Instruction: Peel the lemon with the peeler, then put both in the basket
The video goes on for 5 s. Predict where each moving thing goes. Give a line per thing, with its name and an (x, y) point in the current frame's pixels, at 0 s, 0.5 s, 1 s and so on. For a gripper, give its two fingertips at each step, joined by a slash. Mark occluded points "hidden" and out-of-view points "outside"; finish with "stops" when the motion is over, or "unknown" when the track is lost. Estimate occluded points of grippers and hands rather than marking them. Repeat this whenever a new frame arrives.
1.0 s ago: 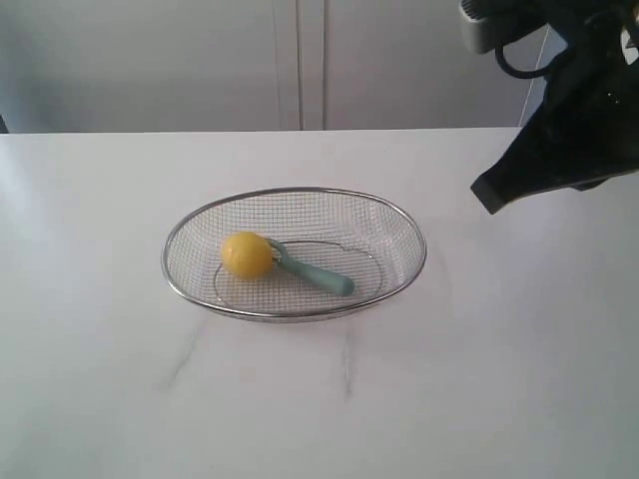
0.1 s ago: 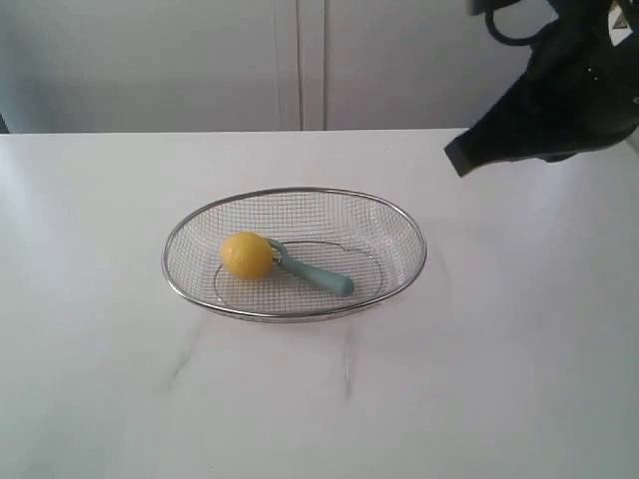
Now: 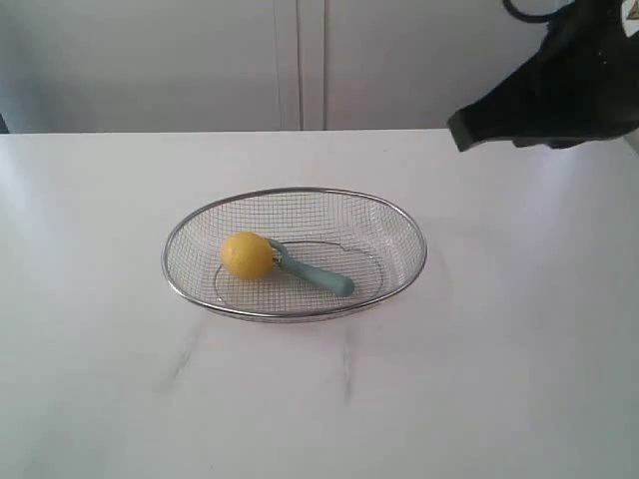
robot's right gripper: (519, 135)/(520, 134) outside outside outside outside outside outside outside outside outside outside

